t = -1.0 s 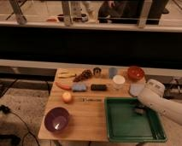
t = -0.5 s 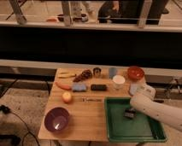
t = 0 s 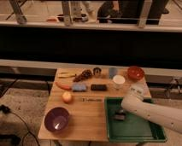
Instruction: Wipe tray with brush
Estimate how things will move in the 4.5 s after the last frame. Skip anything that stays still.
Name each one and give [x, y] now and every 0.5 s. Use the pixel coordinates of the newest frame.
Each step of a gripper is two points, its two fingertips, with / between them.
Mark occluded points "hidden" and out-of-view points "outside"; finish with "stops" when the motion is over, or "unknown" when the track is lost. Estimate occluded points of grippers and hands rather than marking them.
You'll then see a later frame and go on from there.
black dish brush: [122, 113] [119, 114] [121, 117] [124, 118] [127, 119] [128, 119] [127, 120] [129, 119] [128, 120] [127, 124]
robot's right gripper: [134, 102]/[134, 101] [130, 103]/[129, 102] [134, 106]/[134, 105] [139, 110]/[139, 109] [141, 111]/[140, 109] [140, 109]/[140, 108] [138, 110]/[138, 109] [140, 113]/[140, 106] [141, 121]/[139, 100] [139, 123]/[136, 100]

